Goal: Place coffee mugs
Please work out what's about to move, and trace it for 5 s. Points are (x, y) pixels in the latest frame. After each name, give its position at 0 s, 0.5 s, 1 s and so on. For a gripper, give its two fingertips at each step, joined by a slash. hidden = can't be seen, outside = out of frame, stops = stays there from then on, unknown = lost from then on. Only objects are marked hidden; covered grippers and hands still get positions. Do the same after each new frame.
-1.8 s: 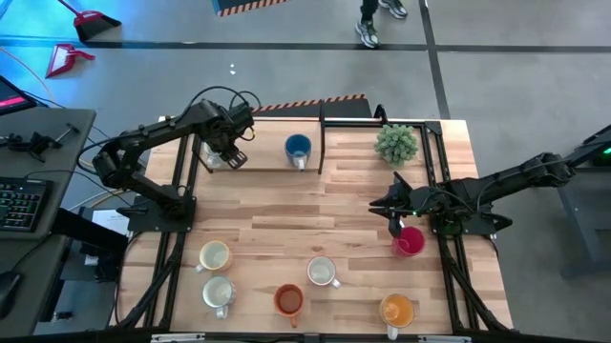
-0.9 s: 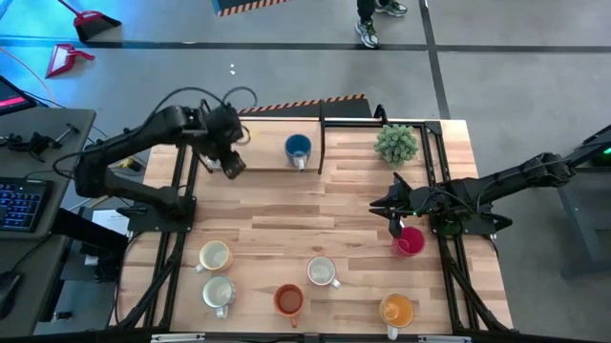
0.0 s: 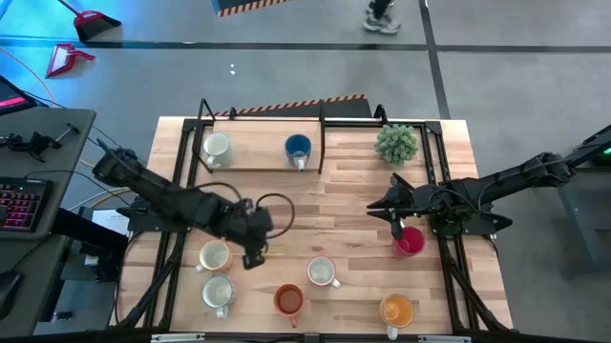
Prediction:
cream mug: (215, 256) (215, 256) (215, 256) (215, 256) (215, 256) (216, 254) (222, 248) (241, 217) (255, 180) (254, 162) (250, 154)
robot's left gripper: (264, 233)/(266, 242) (228, 232)/(231, 241) (213, 236)/(214, 245) (219, 234)/(219, 243) (215, 238)/(216, 247) (218, 242)/(218, 250) (221, 239)/(221, 239) (247, 214)/(247, 214) (255, 165)/(255, 165) (246, 152)/(247, 152) (244, 144)/(244, 144)

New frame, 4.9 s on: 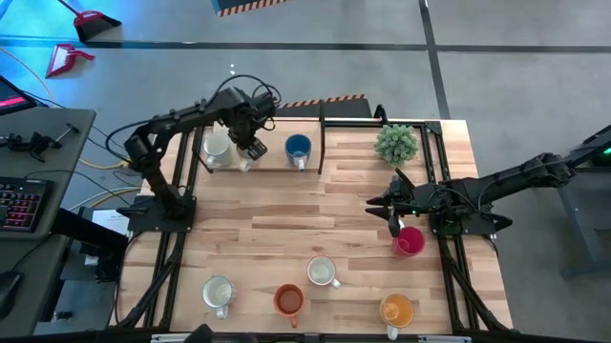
robot's left gripper: (242, 146)/(242, 146) (240, 145)/(240, 146) (239, 142)/(239, 142) (240, 143)/(240, 144) (236, 142)/(237, 143) (235, 140)/(237, 143) (235, 139)/(239, 143) (233, 133)/(236, 138) (270, 137)/(273, 142) (287, 150)/(289, 156) (290, 149)/(290, 155)

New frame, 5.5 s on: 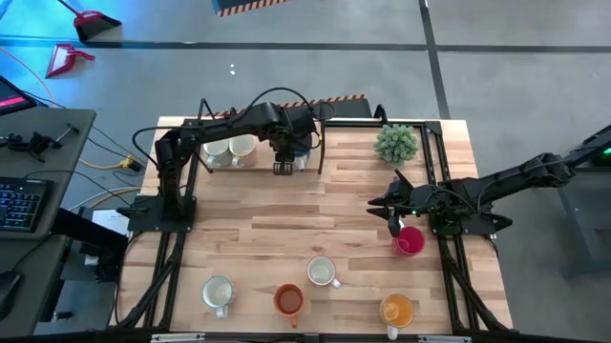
mug with blue interior: (298, 151) (298, 151) (298, 150) (299, 150) (293, 149) (283, 147) (274, 149) stops
robot's left gripper: (289, 151)/(289, 157) (293, 152)/(293, 158) (294, 156)/(293, 162) (295, 156)/(294, 160) (288, 158)/(288, 158) (277, 157)/(277, 157) (271, 162)/(271, 162) (269, 160)/(269, 160) (267, 160)/(267, 162) (268, 157)/(268, 161) (272, 150)/(271, 156)

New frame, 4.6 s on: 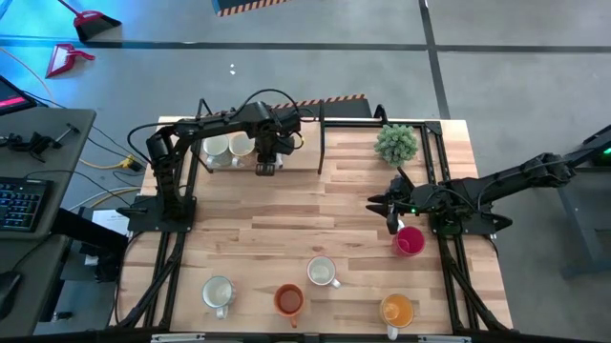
robot's left gripper: (268, 157)/(268, 161) (271, 150)/(271, 156) (274, 152)/(274, 158) (251, 169)/(251, 176) (241, 194)/(242, 202) (250, 205)/(251, 211) (271, 182)/(272, 189) (277, 181)/(277, 187) stops
robot's right gripper: (366, 206)/(367, 200) (366, 207)/(368, 201) (366, 206)/(368, 200) (366, 201)/(368, 195) (364, 206)/(365, 200) (363, 204)/(364, 198) (362, 190)/(364, 182) (360, 183)/(362, 176) (385, 200)/(385, 193) (401, 229)/(404, 220) (407, 232)/(410, 222)

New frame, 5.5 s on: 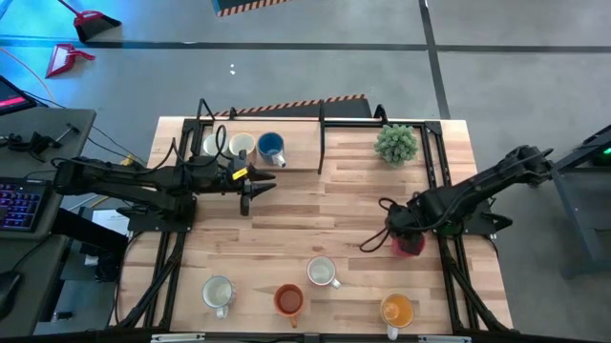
mug with pink interior: (408, 240) (408, 240) (407, 240) (397, 233) (364, 206) (328, 177) (305, 155) (302, 147) (302, 145) (301, 147) (300, 153)
robot's left gripper: (276, 178)/(276, 184) (276, 178)/(276, 184) (276, 178)/(276, 184) (274, 180)/(275, 186) (266, 182)/(267, 188) (262, 187)/(262, 194) (262, 192)/(261, 198) stops
robot's right gripper: (408, 234)/(410, 225) (406, 238)/(408, 229) (408, 234)/(408, 234) (398, 226)/(398, 226) (371, 194)/(371, 194) (333, 163)/(333, 163) (310, 142)/(310, 142) (306, 140)/(306, 140) (306, 137)/(306, 137) (304, 137)/(304, 137) (300, 146)/(300, 146)

